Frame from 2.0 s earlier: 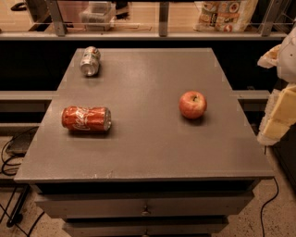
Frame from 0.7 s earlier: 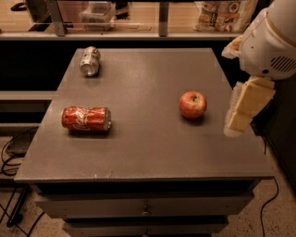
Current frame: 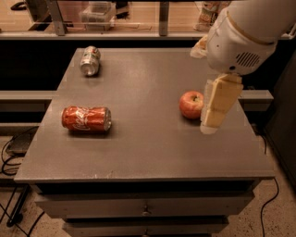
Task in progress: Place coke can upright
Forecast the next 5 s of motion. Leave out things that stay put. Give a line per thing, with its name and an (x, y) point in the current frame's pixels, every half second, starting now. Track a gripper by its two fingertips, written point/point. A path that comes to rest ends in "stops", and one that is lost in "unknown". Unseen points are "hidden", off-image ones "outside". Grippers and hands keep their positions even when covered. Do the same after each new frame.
robot gripper: (207, 131)/(193, 54) (176, 126)/(158, 54) (156, 124)/(139, 54) (143, 123)/(129, 55) (129, 122)/(118, 55) (108, 124)/(102, 62) (93, 126)/(93, 69) (86, 131)/(88, 76) (79, 136)/(83, 84) (75, 141)/(81, 91) (79, 144)/(84, 99)

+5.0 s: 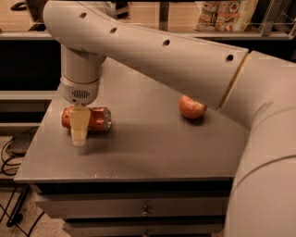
red Coca-Cola can: (86, 119) (86, 118) (83, 113) (82, 101) (80, 92) (80, 87) (80, 87) (78, 91) (74, 95) (65, 100) (60, 105)
robot gripper: (79, 144)/(84, 99) (78, 134)/(82, 108) (77, 126)/(80, 102) (74, 114)/(74, 87) (72, 105)/(71, 75) (70, 100)/(72, 68) (69, 99)/(75, 67) (67, 103)/(74, 71) (63, 107)/(70, 75) (54, 111)/(62, 80) (48, 115)/(56, 84)

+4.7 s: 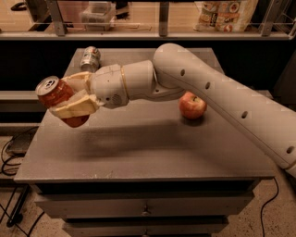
red Coca-Cola can: (63, 102) (58, 106) (55, 111) (54, 115) (54, 118) (56, 122) (57, 123) (57, 123) (59, 122) (64, 119) (67, 116)
robot gripper: (51, 112)/(59, 81) (46, 117)/(55, 86) (43, 121)/(51, 90) (42, 125)/(51, 94) (42, 128)/(50, 98) (44, 131)/(51, 102) (44, 133)/(51, 103) (44, 133)/(51, 104) (46, 133)/(54, 104) (51, 130)/(61, 102) (55, 126)/(65, 99)

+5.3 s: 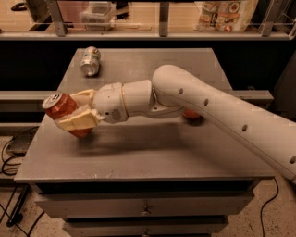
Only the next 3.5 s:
red Coca-Cola can: (68, 115) (66, 117) (64, 119) (64, 119) (65, 119) (64, 119) (61, 119) (30, 126)
robot gripper: (56, 124)/(67, 97) (54, 127)/(65, 100) (52, 129)/(62, 103) (53, 129)/(63, 103) (53, 130)/(63, 103) (59, 134)/(70, 104) (76, 145)/(90, 106) (93, 150)/(112, 104)

